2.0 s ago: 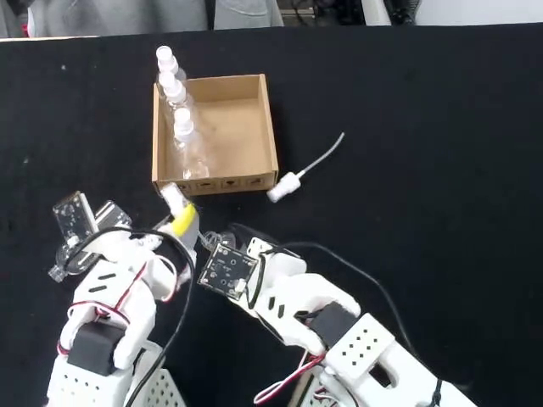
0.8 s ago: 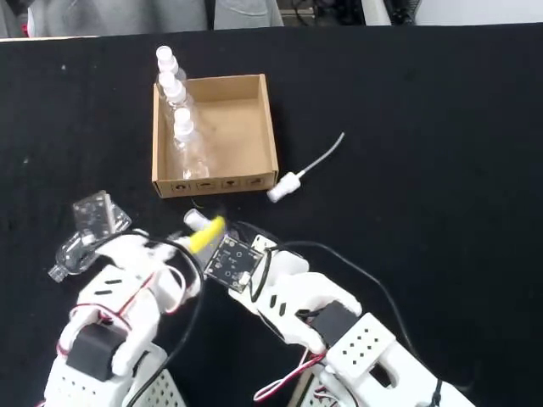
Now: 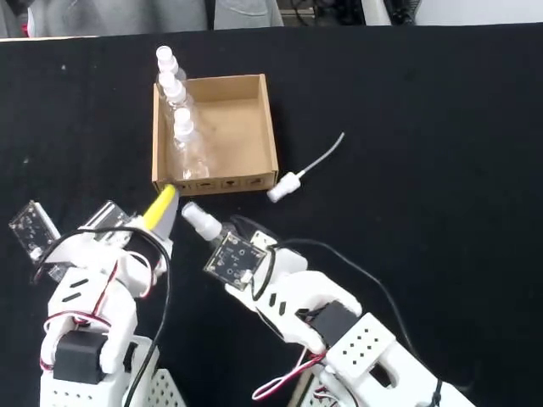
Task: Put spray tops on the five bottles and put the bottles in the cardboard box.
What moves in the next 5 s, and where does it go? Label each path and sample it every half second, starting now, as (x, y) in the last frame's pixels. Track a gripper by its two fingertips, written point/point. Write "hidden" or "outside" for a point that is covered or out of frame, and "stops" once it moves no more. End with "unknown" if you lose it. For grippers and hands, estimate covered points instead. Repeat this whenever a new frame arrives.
clear plastic bottle: (237, 250) (237, 249) (240, 247) (242, 246) (244, 244) (246, 243) (252, 238) (264, 227) (268, 217) (269, 193) (259, 152)
white spray top: (206, 225) (206, 221) (210, 221) (216, 221) (225, 222) (234, 222) (247, 217) (263, 205) (269, 195) (271, 171) (261, 127)
left gripper: (171, 185)/(137, 212) (173, 179)/(138, 205) (182, 184)/(148, 207) (192, 188)/(158, 208) (202, 193)/(167, 210) (212, 197)/(176, 212) (209, 197)/(173, 211) (183, 195)/(149, 213) (168, 205)/(143, 223) (167, 209)/(146, 226) (167, 209)/(146, 226)
right gripper: (213, 253)/(232, 217) (212, 251)/(232, 215) (214, 248)/(236, 213) (217, 245)/(239, 211) (220, 243)/(244, 208) (224, 241)/(249, 206) (231, 235)/(260, 204) (244, 224)/(277, 202) (249, 216)/(284, 198) (247, 191)/(287, 170) (236, 153)/(276, 135)

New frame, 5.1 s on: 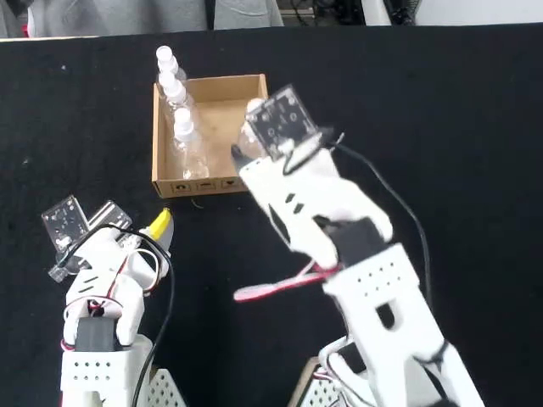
clear plastic bottle: (256, 142) (251, 113) (247, 96) (246, 91) (246, 93) (246, 100) stops
white spray top: (257, 117) (251, 86) (247, 69) (246, 62) (245, 63) (246, 69) stops
left gripper: (167, 209)/(146, 226) (167, 209)/(146, 226) (167, 205)/(143, 225) (167, 202)/(141, 223) (167, 202)/(140, 223) (167, 202)/(140, 223) (167, 202)/(140, 223) (167, 202)/(140, 223) (159, 201)/(132, 223) (128, 200)/(103, 225) (95, 202)/(73, 231)
right gripper: (233, 146)/(272, 129) (232, 115)/(267, 102) (229, 95)/(264, 85) (227, 88)/(262, 79) (226, 88)/(261, 80) (227, 90)/(264, 83) (229, 96)/(269, 86) (234, 108)/(274, 92) (241, 114)/(280, 96) (243, 117)/(284, 99) (239, 120)/(281, 101)

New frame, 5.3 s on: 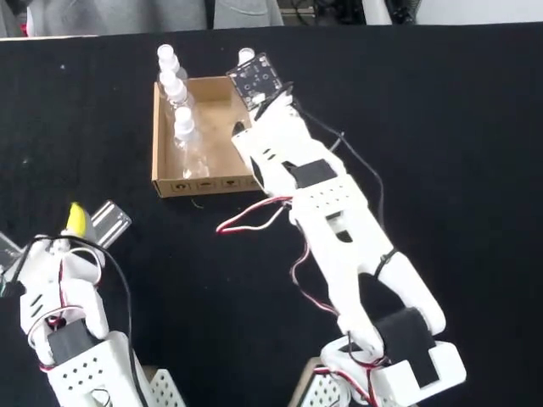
clear plastic bottle: (91, 240) (91, 240) (91, 240) (91, 240) (91, 246) (94, 254) (100, 259) (107, 265) (111, 267) stops
left gripper: (75, 203)/(54, 234) (79, 203)/(56, 234) (84, 204)/(58, 235) (88, 204)/(59, 235) (88, 209)/(60, 240) (95, 218)/(64, 246) (106, 224)/(72, 249) (116, 227)/(80, 251) (110, 232)/(75, 258) (84, 249)/(54, 276) (58, 266)/(32, 293)
right gripper: (238, 122)/(279, 103) (238, 122)/(279, 103) (238, 122)/(279, 103) (238, 122)/(279, 103) (238, 122)/(279, 103) (238, 122)/(279, 103) (239, 127)/(280, 108) (243, 135)/(282, 116) (244, 141)/(283, 121) stops

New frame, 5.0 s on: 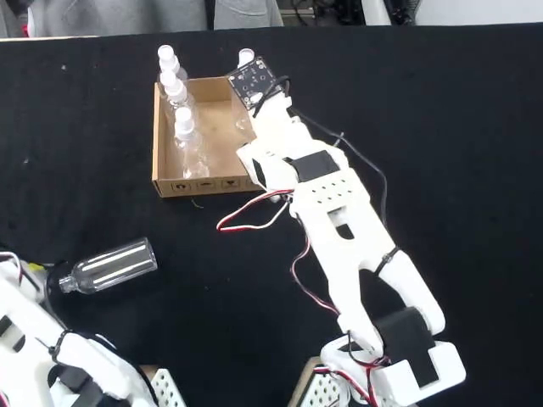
clear plastic bottle: (111, 267) (130, 255) (166, 233) stops
left gripper: (58, 266)/(32, 293) (85, 267)/(54, 291) (123, 252)/(88, 274) (109, 253)/(74, 277) (87, 256)/(56, 281) (77, 258)/(47, 285) (70, 260)/(41, 287) stops
right gripper: (245, 143)/(284, 123) (245, 143)/(284, 123) (245, 144)/(284, 124) (239, 156)/(275, 133) (207, 198)/(232, 166) (185, 226)/(203, 191) (166, 252)/(177, 214) (166, 265)/(166, 220) (161, 259)/(156, 215) (168, 255)/(160, 212) (172, 253)/(163, 213)

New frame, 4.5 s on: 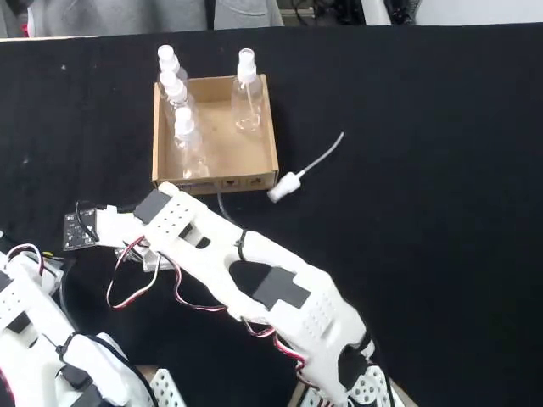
clear plastic bottle: (169, 233) (169, 233) (169, 233) (169, 233) (169, 233) (169, 232) (179, 238) (195, 248) (228, 232) (272, 196) (316, 161)
right gripper: (168, 255)/(160, 212) (172, 253)/(163, 213) (172, 251)/(163, 215) (172, 250)/(162, 218) (172, 250)/(162, 219) (172, 249)/(162, 218) (181, 255)/(172, 222) (197, 267)/(190, 231) (224, 245)/(229, 216) (258, 201)/(282, 186) (293, 157)/(335, 155)

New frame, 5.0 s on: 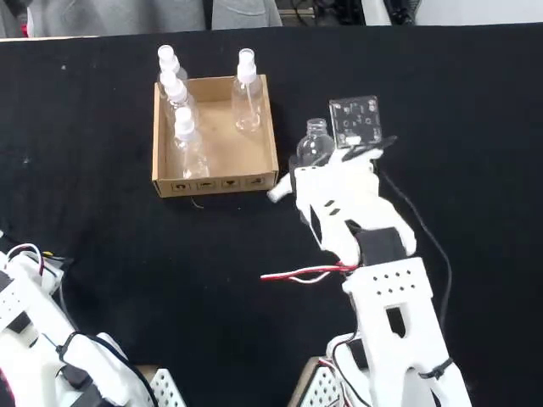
clear plastic bottle: (316, 161) (313, 153) (325, 144) (331, 131) (327, 132) (316, 149) (312, 163) (319, 170) (331, 175) (310, 188) (281, 202)
white spray top: (297, 176) (297, 176) (297, 176) (297, 176) (298, 182) (300, 199) (301, 217) (303, 224) (304, 223) hidden hidden
right gripper: (293, 157)/(335, 155) (290, 142)/(333, 149) (303, 138)/(344, 145) (311, 123)/(349, 132) (307, 123)/(345, 132) (295, 143)/(335, 147) (291, 160)/(331, 161) (298, 168)/(338, 169) (311, 172)/(350, 176) (291, 187)/(329, 186) (262, 205)/(299, 196)

